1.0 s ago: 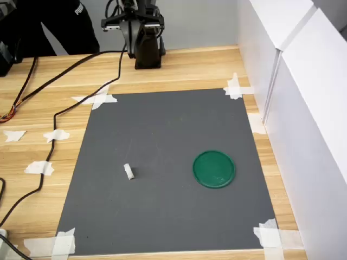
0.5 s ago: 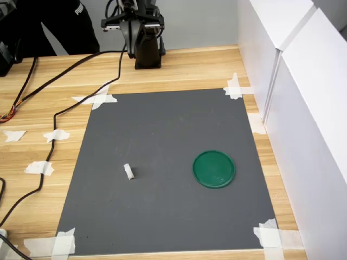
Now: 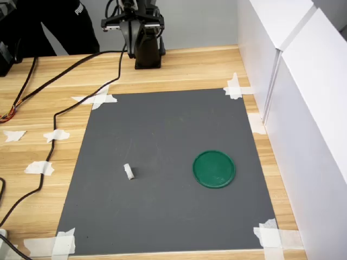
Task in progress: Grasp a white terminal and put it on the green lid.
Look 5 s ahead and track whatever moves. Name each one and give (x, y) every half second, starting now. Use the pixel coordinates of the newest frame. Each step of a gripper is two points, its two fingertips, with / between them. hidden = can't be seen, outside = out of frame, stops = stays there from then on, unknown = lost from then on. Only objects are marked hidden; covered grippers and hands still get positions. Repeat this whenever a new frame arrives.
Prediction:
gripper: (133, 58)/(133, 58) (133, 58)/(133, 58) (133, 60)/(133, 60) (128, 60)/(128, 60) (124, 66)/(123, 66) (135, 78)/(102, 87) (130, 93)/(90, 109) (123, 121)/(89, 138) (129, 142)/(96, 158) (139, 153)/(108, 170) (139, 161)/(111, 177)

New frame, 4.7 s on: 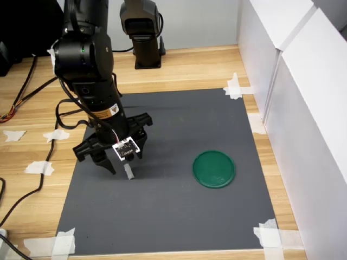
white terminal block: (128, 171) (128, 171) (128, 171) (130, 163) (161, 144) (200, 143) (212, 155) (211, 162) stops
gripper: (140, 155)/(112, 171) (140, 162)/(112, 178) (131, 169)/(123, 173) (128, 164)/(123, 167) (157, 137)/(154, 141) (206, 134)/(202, 138) (210, 154)/(207, 157) (209, 159)/(206, 163) (213, 152)/(200, 169) (192, 107)/(175, 118) (121, 56)/(121, 56)

